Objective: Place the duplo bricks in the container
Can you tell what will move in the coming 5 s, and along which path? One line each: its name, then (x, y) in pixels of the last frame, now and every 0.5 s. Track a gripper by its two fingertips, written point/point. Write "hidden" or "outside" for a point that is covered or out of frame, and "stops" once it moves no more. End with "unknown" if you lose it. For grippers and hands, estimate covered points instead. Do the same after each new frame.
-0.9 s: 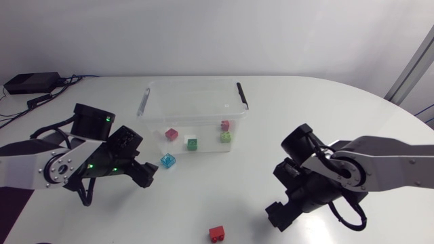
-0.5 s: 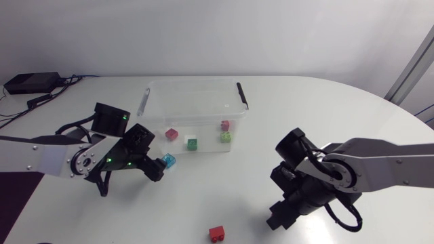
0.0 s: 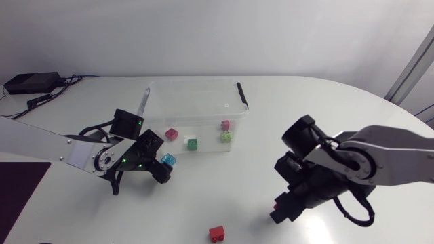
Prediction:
translucent blue duplo brick: (167, 161) (166, 162) (161, 157) (150, 123) (160, 94) (186, 111) (206, 125) stops
red duplo brick: (280, 205) (267, 152) (250, 108) (227, 106) (218, 132) (198, 130) (182, 129) stops
red duplo brick: (216, 234) (216, 234) (216, 234) (216, 234) (216, 234) (216, 234) (216, 234) (216, 234) (216, 234) hidden (213, 180)
lime green duplo brick: (226, 137) (226, 137) (226, 137) (226, 137) (225, 136) (221, 133) (217, 131) (217, 131) (217, 131) (217, 131) hidden
left gripper: (172, 168)/(157, 154) (171, 168)/(159, 156) (165, 163)/(155, 153) (156, 131)/(145, 121) (162, 96)/(149, 87) (167, 88)/(151, 79) (162, 75)/(140, 64) (130, 93)/(102, 77) (106, 111)/(75, 91) (95, 127)/(62, 107) (88, 141)/(52, 120)
right gripper: (276, 209)/(285, 200) (263, 154)/(272, 146) (245, 109)/(255, 102) (220, 100)/(232, 93) (213, 115)/(231, 104) (218, 184)/(228, 167) (223, 242)/(226, 220) (221, 243)/(221, 222) (218, 242)/(217, 226) (219, 233)/(219, 222) (213, 189)/(217, 176)

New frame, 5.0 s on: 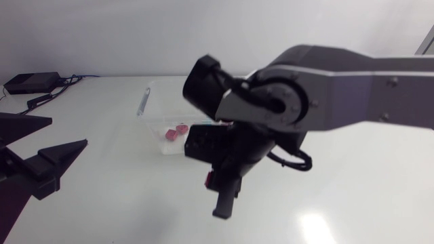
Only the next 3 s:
red duplo brick: (213, 180) hidden hidden (219, 142) stops
left gripper: (87, 142)/(52, 121) (77, 155)/(40, 135) (61, 155)/(19, 138) (47, 144)/(1, 133) (42, 135)/(0, 129) (58, 138)/(15, 133) (80, 147)/(42, 144)
right gripper: (212, 187)/(216, 174) (208, 125)/(219, 114) (226, 89)/(243, 79) (277, 88)/(308, 74) (345, 103)/(387, 96) (359, 126)/(401, 122) (349, 144)/(386, 142)

